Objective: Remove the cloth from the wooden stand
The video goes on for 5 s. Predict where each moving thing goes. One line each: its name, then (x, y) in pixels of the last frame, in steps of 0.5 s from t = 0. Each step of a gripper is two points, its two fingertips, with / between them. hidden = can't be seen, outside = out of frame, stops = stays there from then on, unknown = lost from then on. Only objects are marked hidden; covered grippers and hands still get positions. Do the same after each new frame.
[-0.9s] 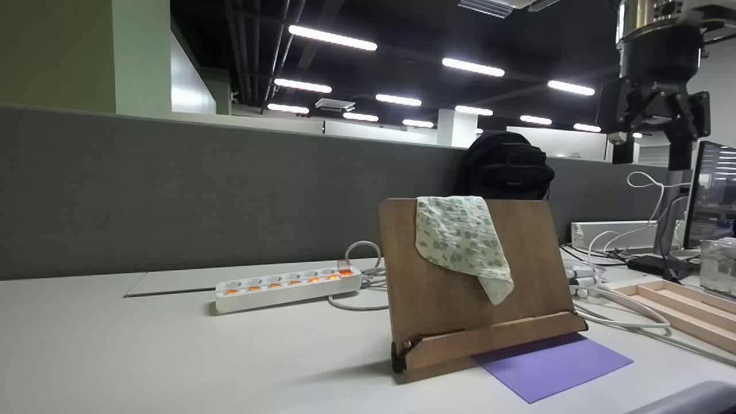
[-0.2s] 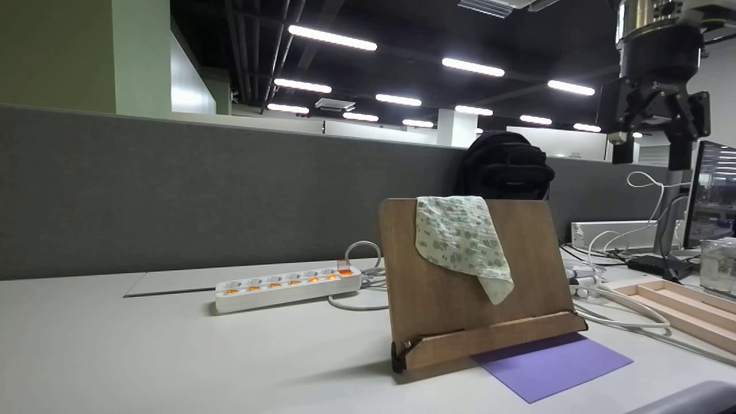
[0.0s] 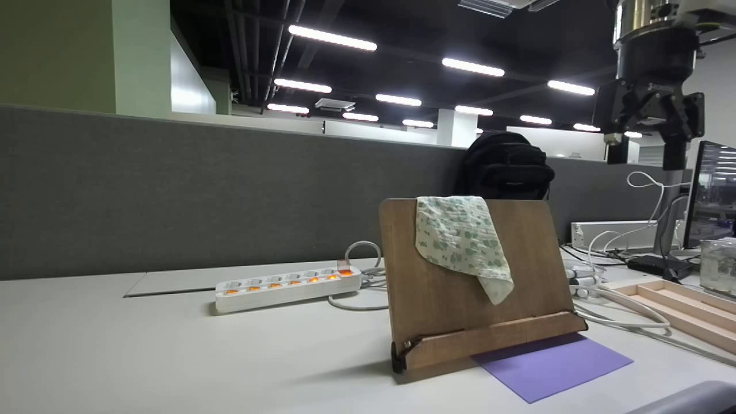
green patterned cloth: (462, 239) (462, 239) (462, 239) (462, 239) (462, 239) (460, 239) (432, 233) (377, 254) (321, 275) (299, 340) (292, 370)
gripper: (670, 170)/(619, 165) (609, 178)/(567, 177) (550, 187)/(516, 190) (519, 204)/(488, 208) (497, 217)/(480, 219) (482, 222)/(481, 222) (447, 207)/(446, 208) (379, 179)/(379, 179) (336, 231)/(336, 231) (311, 291)/(310, 292) (325, 285)/(300, 291)

